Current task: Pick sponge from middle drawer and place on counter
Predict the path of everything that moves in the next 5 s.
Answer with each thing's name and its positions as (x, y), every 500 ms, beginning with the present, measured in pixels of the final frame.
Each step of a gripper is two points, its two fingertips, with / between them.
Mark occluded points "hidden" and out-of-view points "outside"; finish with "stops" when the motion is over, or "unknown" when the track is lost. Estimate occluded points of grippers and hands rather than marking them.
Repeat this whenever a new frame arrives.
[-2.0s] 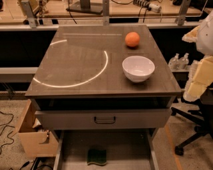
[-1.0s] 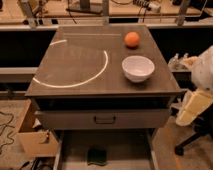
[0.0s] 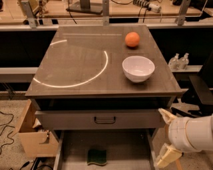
white gripper with yellow fingers: (159, 110)/(156, 166) (154, 119)/(151, 169) (151, 120)/(147, 169) (141, 124)/(138, 169) (131, 129)/(129, 169) (122, 132)/(121, 169) (114, 135)/(115, 169) (109, 138)/(110, 169) (105, 141)/(105, 169) (101, 146)/(100, 167) (98, 150)/(95, 166)

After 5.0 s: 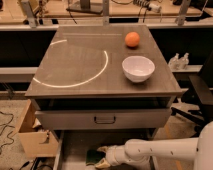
green and yellow sponge: (96, 158) (96, 158) (95, 159) (96, 159) (100, 161) (103, 163) (107, 165) (104, 153) (99, 132) (90, 113) (84, 101)
white gripper with yellow fingers: (98, 150)/(95, 166) (97, 150)/(95, 166) (97, 150)/(95, 166) (97, 150)/(95, 166) (100, 151)/(99, 168) (104, 152)/(103, 169) (108, 153)/(106, 169) (106, 140)/(102, 164) (102, 120)/(97, 147) (95, 102)/(87, 127) (90, 92)/(80, 115)

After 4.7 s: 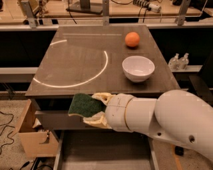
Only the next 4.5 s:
green and yellow sponge: (87, 107) (82, 99) (81, 94) (82, 90) (83, 80) (85, 66) (77, 57) (67, 53) stops
white gripper with yellow fingers: (92, 96)/(84, 120) (88, 90)/(79, 112) (88, 85)/(77, 107) (89, 81)/(78, 103) (90, 71)/(81, 91) (92, 58)/(84, 75) (85, 50)/(76, 64) (76, 46)/(67, 60) stops

